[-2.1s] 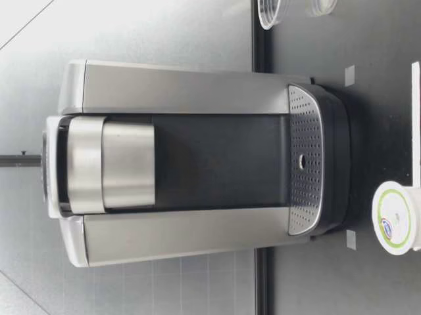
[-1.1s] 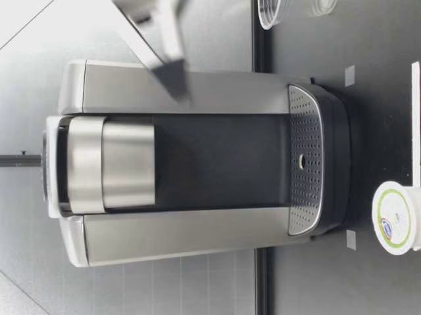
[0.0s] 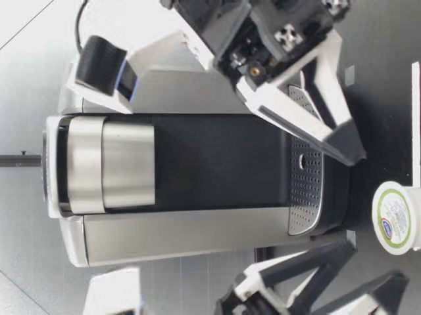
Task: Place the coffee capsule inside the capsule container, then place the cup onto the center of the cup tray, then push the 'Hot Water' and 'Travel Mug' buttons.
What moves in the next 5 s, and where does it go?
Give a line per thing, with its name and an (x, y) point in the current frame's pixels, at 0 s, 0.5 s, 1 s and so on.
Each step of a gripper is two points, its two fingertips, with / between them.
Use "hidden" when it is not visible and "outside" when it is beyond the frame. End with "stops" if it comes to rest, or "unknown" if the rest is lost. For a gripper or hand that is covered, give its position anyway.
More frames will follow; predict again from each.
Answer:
white coffee capsule: (403, 218) (403, 218) (403, 218) (403, 217) (402, 215) (355, 231) (307, 246) (293, 250) (289, 251) (288, 250) (285, 248)
silver coffee machine lid: (74, 166) (74, 166) (74, 166) (74, 166) (74, 166) (74, 166) (74, 166) (73, 166) (68, 166) (46, 166) (29, 165)
left gripper: (353, 246)/(405, 276) (374, 228)/(418, 260) (383, 214)/(420, 243) (388, 203)/(420, 228) (388, 200)/(420, 221) (339, 218)/(368, 238) (289, 237)/(315, 254) (275, 240)/(300, 257) (271, 240)/(295, 257) (271, 240)/(294, 257) (268, 237)/(292, 255)
right gripper: (353, 165)/(364, 158) (360, 177)/(372, 170) (373, 183)/(385, 176) (385, 187)/(396, 180) (384, 192)/(395, 184) (261, 170)/(269, 165) (137, 148)/(144, 146) (89, 141)/(95, 140) (52, 140)/(57, 139) (0, 142)/(0, 142) (1, 132)/(2, 132)

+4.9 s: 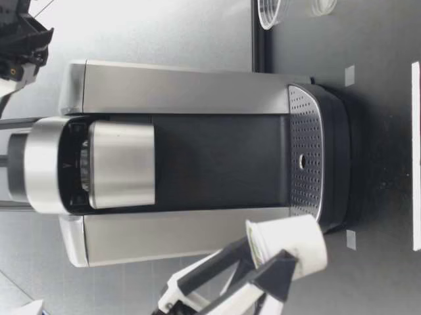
white coffee capsule: (287, 249) (278, 241) (181, 222) (62, 200) (19, 186) (29, 177) (43, 172) (57, 169) (74, 167) (74, 167) hidden
silver coffee machine lid: (32, 165) (18, 165) (16, 165) (16, 165) (16, 165) (16, 165) (16, 165) (16, 165) (16, 165) (16, 165) (23, 165)
left gripper: (269, 239)/(293, 256) (261, 232)/(285, 249) (165, 215)/(187, 232) (47, 196)/(67, 212) (7, 181)/(29, 196) (19, 170)/(48, 184) (32, 162)/(67, 176) (37, 162)/(76, 173) (23, 179)/(66, 192) (7, 248)/(48, 267) (5, 289)/(46, 299)
right gripper: (0, 133)/(0, 133) (3, 129)/(9, 129) (3, 103)/(9, 103) (2, 71)/(8, 72) (5, 53)/(11, 54) (8, 47)/(15, 49) (8, 47)/(15, 48) (8, 47)/(15, 48) (8, 56)/(16, 57) (8, 96)/(15, 97) (5, 121)/(10, 122)

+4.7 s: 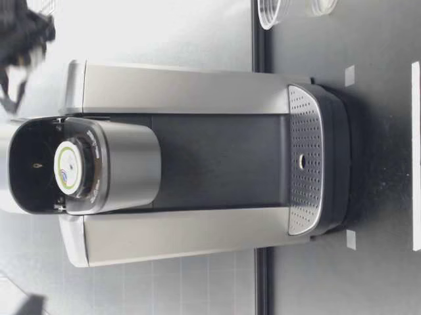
silver coffee machine lid: (16, 165) (27, 165) (41, 165) (61, 166) (71, 166) stops
clear plastic cup: (295, 1) (295, 1) (295, 1) (295, 1) (295, 1) (295, 1) (295, 1) (295, 1) (287, 9) (275, 21) (263, 33)
left gripper: (0, 276)/(41, 297) (9, 297)/(50, 300) (18, 314)/(58, 303) (28, 314)/(64, 304) (33, 314)/(67, 305) (55, 314)/(86, 307) (68, 314)/(97, 309) (77, 314)/(106, 312) (82, 314)/(110, 313) stops
right gripper: (8, 112)/(14, 113) (3, 127)/(6, 127) (1, 140)/(2, 140) (6, 146)/(12, 146) (26, 109)/(33, 109) outside outside outside outside outside (236, 0)/(241, 0)

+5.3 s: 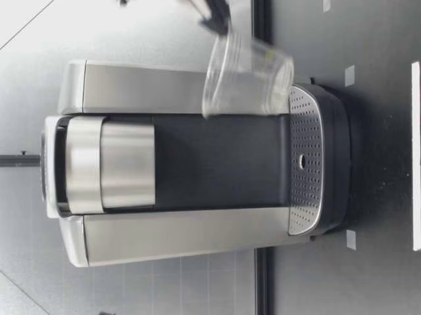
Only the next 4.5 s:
clear plastic cup: (245, 77) (252, 133) (257, 153) (261, 157) (268, 154) stops
left gripper: (86, 314)/(113, 314) outside outside outside outside outside outside outside (45, 314)/(57, 314) (44, 313)/(56, 312)
right gripper: (222, 34)/(228, 31) (232, 96)/(238, 91) (238, 117)/(244, 113) (241, 121)/(247, 116) (241, 122)/(251, 115) (213, 96)/(226, 88) (162, 69)/(176, 66) (107, 58)/(117, 56) (67, 35)/(77, 33) (68, 36)/(79, 33)

